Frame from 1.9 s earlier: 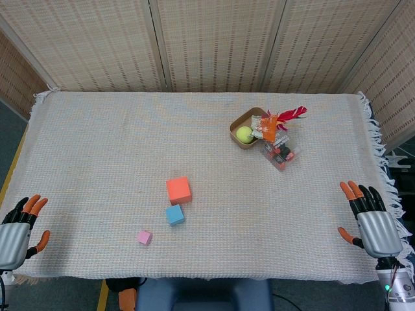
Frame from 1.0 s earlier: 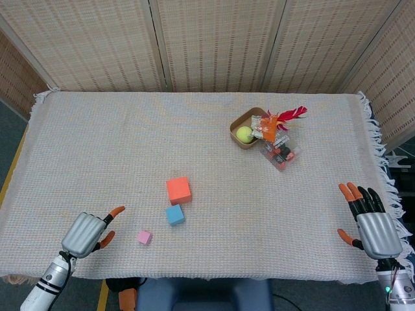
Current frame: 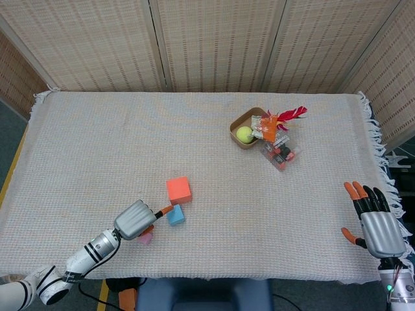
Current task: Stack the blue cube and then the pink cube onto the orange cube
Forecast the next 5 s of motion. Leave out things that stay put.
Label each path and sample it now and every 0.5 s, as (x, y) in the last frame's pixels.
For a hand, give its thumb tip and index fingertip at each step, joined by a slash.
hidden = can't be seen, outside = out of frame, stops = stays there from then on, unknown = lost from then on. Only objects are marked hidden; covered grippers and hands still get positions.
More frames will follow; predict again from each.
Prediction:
blue cube: (175, 215) (175, 215) (175, 215) (175, 216) (174, 217) (162, 209) (158, 196) (165, 188) (174, 184) (178, 185) (178, 187)
left robot hand: (154, 226)/(173, 207) (160, 225)/(180, 207) (164, 224)/(184, 208) (166, 223)/(183, 210) (165, 224)/(181, 211) (155, 216)/(170, 204) (151, 203)/(167, 192) (159, 194)/(176, 182) (168, 190)/(185, 179) (172, 192)/(189, 181) (172, 193)/(189, 182)
right robot hand: (342, 229)/(345, 183) (345, 228)/(348, 183) (346, 229)/(351, 183) (347, 229)/(351, 183) (346, 230)/(350, 184) (345, 231)/(349, 185) (345, 230)/(348, 184) (349, 227)/(354, 181) (352, 225)/(359, 179) (355, 225)/(362, 179) (356, 225)/(363, 179)

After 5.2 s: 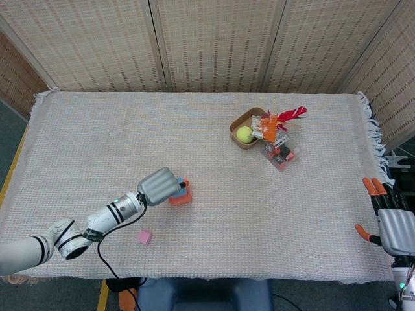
pink cube: (145, 238) (145, 238) (145, 238) (145, 238) (145, 238) (145, 238) (145, 238) (141, 237) (133, 224) (132, 196) (152, 185)
left robot hand: (172, 194)/(189, 183) (172, 194)/(189, 183) (171, 194)/(196, 178) (145, 218)/(168, 197) (135, 247)/(155, 224) (137, 246)/(155, 222) (137, 246)/(150, 230) (137, 242)/(146, 230) (129, 229)/(137, 216) (128, 202)/(136, 189) (148, 191)/(155, 177)
right robot hand: (356, 225)/(364, 179) (356, 225)/(364, 179) (357, 225)/(365, 179) (353, 228)/(360, 181) (346, 231)/(350, 185) stops

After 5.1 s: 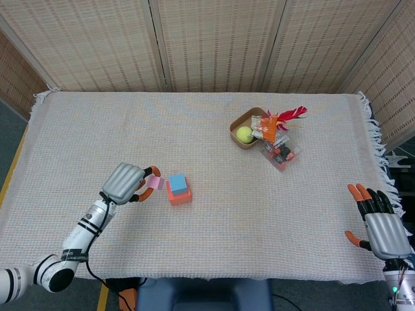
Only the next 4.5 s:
pink cube: (156, 183) (168, 182) (176, 183) stops
left robot hand: (152, 189)/(159, 175) (164, 187)/(173, 175) (170, 187)/(182, 176) (170, 186)/(183, 176) (170, 185)/(184, 175) (170, 186)/(184, 175) (170, 186)/(184, 176) (170, 187)/(186, 176) (170, 188)/(188, 176) (170, 188)/(189, 175)
right robot hand: (346, 231)/(349, 185) (349, 230)/(353, 184) (351, 229)/(356, 182) (352, 228)/(359, 181) stops

